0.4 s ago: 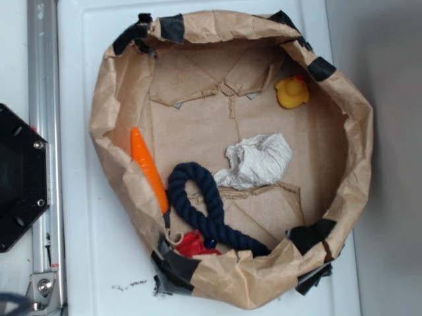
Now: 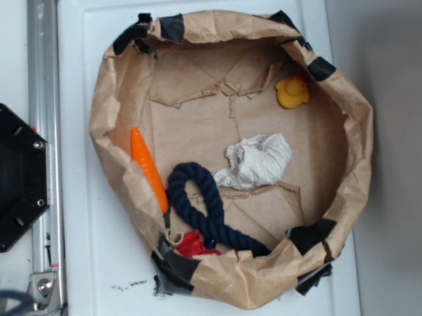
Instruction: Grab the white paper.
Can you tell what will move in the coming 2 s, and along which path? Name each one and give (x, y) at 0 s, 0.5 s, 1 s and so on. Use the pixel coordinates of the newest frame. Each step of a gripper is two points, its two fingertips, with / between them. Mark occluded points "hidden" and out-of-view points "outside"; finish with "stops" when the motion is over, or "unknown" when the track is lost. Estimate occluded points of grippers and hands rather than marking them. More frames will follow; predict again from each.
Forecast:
black robot gripper: outside outside (231, 125)/(229, 178) (264, 132)/(261, 184) (265, 135)/(262, 185)

